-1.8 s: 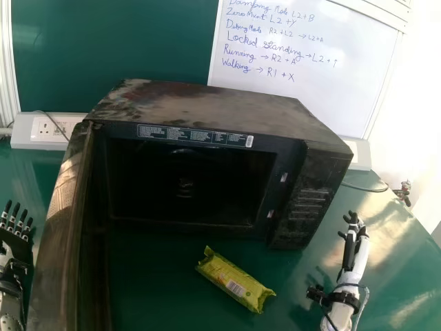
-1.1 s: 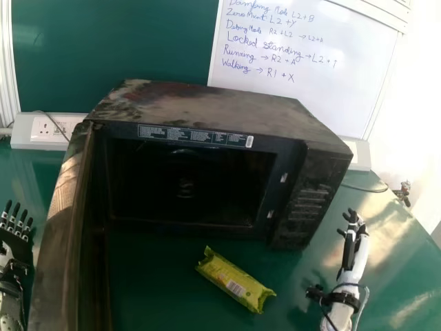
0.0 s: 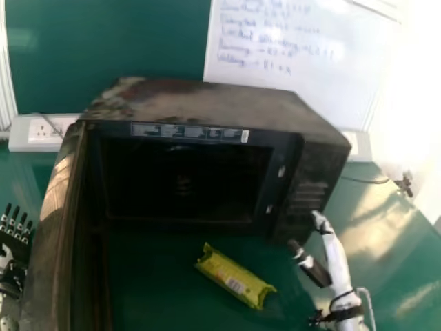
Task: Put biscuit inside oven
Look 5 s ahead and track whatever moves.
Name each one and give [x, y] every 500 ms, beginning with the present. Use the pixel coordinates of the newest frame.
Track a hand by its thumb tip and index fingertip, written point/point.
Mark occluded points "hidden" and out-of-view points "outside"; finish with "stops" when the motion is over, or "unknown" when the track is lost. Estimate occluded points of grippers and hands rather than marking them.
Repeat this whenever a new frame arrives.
right robot hand: [290, 241]/[312, 211] [262, 254]/[283, 214] [243, 268]/[262, 227] [232, 282]/[250, 245] [223, 297]/[238, 257] [218, 298]/[233, 256] [218, 296]/[232, 254] [222, 294]/[240, 256] [220, 294]/[239, 257] [217, 295]/[236, 258] [213, 296]/[232, 259]

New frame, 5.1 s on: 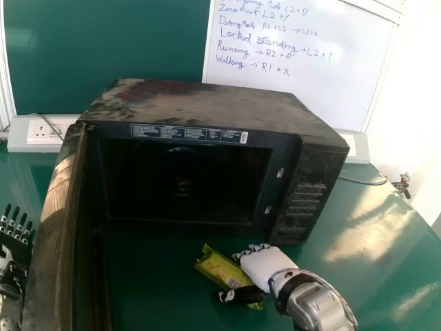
right robot hand: [212, 297]/[232, 259] [218, 290]/[233, 259] [223, 285]/[234, 258] [223, 284]/[234, 258] [219, 283]/[230, 256] [219, 275]/[230, 255] [220, 267]/[230, 253] [220, 262]/[230, 253] [219, 270]/[231, 259] [217, 288]/[234, 262] [215, 305]/[236, 266]

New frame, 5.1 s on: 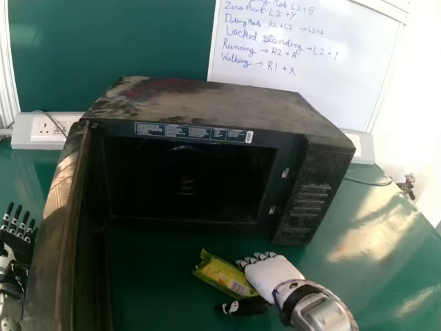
yellow-green biscuit packet: [234, 280] [235, 279] [237, 277] [238, 273] [238, 265] [237, 258] [235, 251] [233, 243] [225, 233] [216, 223] [208, 214]
right robot hand: [215, 308]/[236, 267] [218, 299]/[238, 266] [222, 290]/[241, 265] [224, 281]/[243, 261] [223, 273]/[245, 253] [222, 265]/[244, 245] [220, 258]/[243, 238] [217, 250]/[240, 230] [209, 241]/[232, 219] [201, 231]/[225, 209] [192, 221]/[216, 199]

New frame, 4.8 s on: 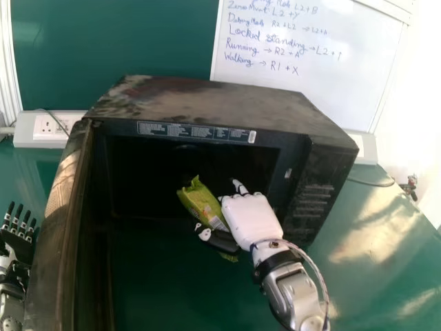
yellow-green biscuit packet: [212, 217] [203, 208] [194, 201] [193, 194] [191, 184] [189, 176] [188, 172] [188, 173] [183, 182] [177, 187] [177, 187]
right robot hand: [196, 225]/[220, 203] [187, 215]/[210, 193] [178, 207]/[201, 187] [178, 200]/[201, 181] [176, 189]/[198, 171] [174, 179]/[196, 163] [174, 175]/[196, 159] [174, 172]/[196, 156] [171, 175]/[193, 154] [172, 185]/[194, 161] [180, 199]/[201, 171]

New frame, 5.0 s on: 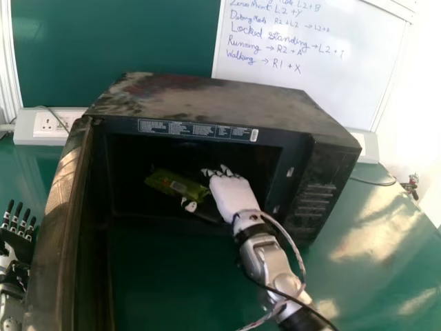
black microwave oven door: [70, 246] [70, 246] [70, 246] [70, 246] [70, 246] [70, 246] [70, 246] [70, 246] [67, 246] [77, 245] [135, 237]
left robot hand: [0, 240]/[12, 200] [0, 240]/[13, 200] [0, 241]/[13, 201] [0, 241]/[12, 201] [0, 241]/[12, 202] [0, 241]/[12, 202] [0, 242]/[11, 202] [0, 243]/[9, 202] [0, 225]/[18, 178] [0, 218]/[27, 165] [0, 230]/[49, 177]
right robot hand: [180, 199]/[201, 171] [187, 212]/[210, 179] [199, 225]/[221, 190] [227, 233]/[238, 198] [264, 233]/[263, 205] [294, 225]/[288, 209] [328, 225]/[319, 206] [343, 227]/[328, 210] [342, 226]/[325, 209] stops

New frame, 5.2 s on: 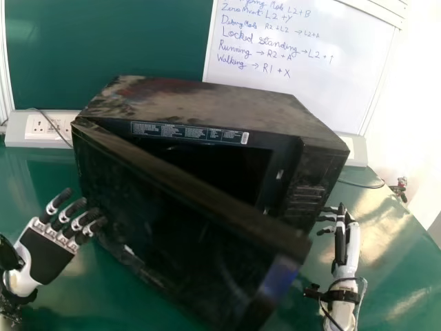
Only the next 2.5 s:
black microwave oven door: [181, 228] [191, 197] [191, 189] [189, 186] stops
left robot hand: [0, 236]/[70, 190] [0, 227]/[78, 193] [27, 217]/[95, 195] [58, 206]/[114, 196] [75, 191]/[121, 188] [84, 182]/[128, 189]

